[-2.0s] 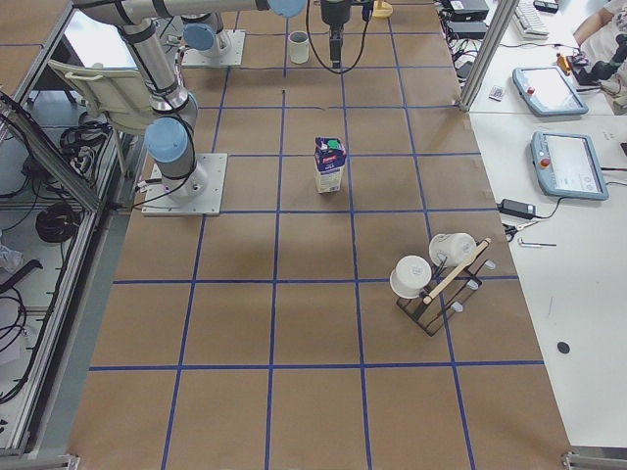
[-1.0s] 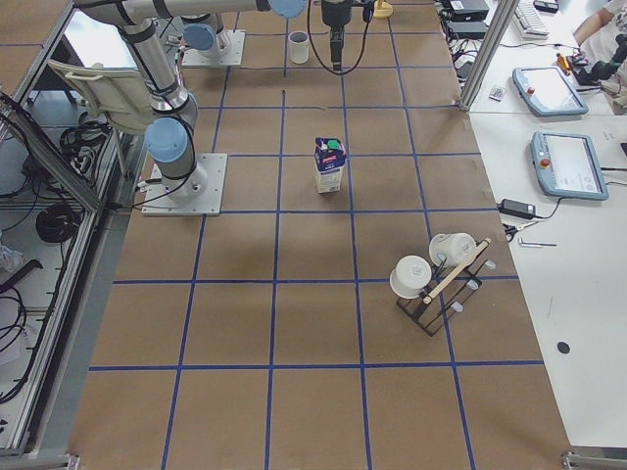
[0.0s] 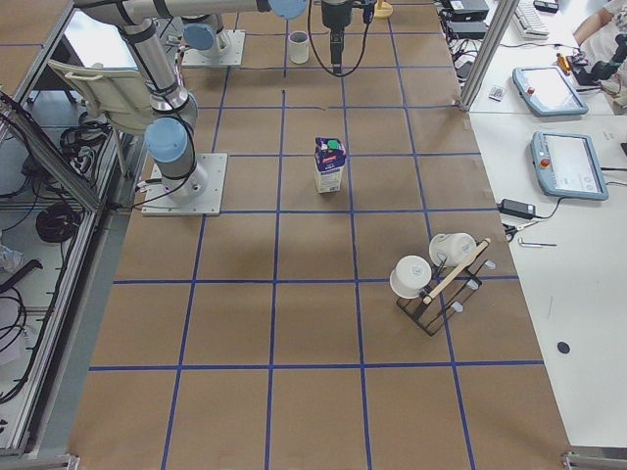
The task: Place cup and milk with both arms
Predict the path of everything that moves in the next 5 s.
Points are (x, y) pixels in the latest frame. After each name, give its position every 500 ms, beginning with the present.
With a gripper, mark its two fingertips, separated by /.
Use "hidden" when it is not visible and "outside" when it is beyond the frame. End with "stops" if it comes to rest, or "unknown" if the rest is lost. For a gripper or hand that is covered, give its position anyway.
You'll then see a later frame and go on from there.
right gripper: (337, 74)/(337, 67) (337, 76)/(337, 68) (337, 79)/(337, 71) (338, 87)/(338, 79) (342, 120)/(342, 112) (343, 144)/(343, 135) (342, 157)/(341, 147) (338, 159)/(337, 149) (339, 155)/(338, 146) (340, 150)/(340, 142) (341, 145)/(341, 138)
left gripper: outside outside outside outside outside outside (299, 39)/(299, 33) (305, 41)/(305, 36) (301, 54)/(301, 49) (295, 69)/(295, 64) (289, 83)/(289, 78)

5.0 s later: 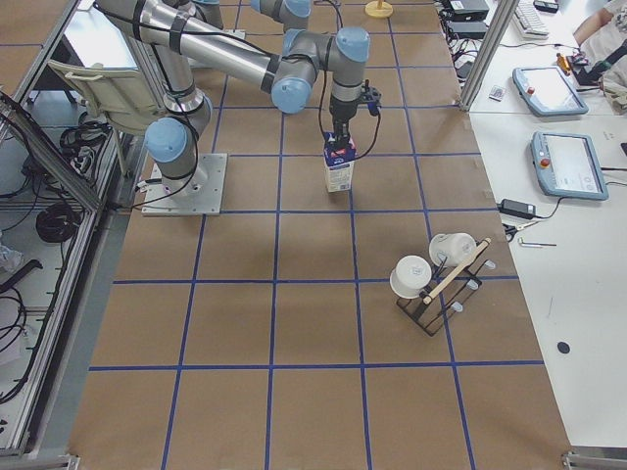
blue and white milk carton: (339, 163) (335, 150) (331, 137) (326, 123) (313, 110) (303, 107) (297, 105) stops
right gripper: (341, 145)/(341, 138) (336, 131)/(336, 125) (332, 118)/(332, 111) (326, 104)/(326, 98) (313, 90)/(313, 84) (303, 88)/(303, 82) (297, 87)/(297, 80) (299, 86)/(299, 79) (308, 85)/(308, 77) (317, 84)/(317, 76) (325, 84)/(325, 76)

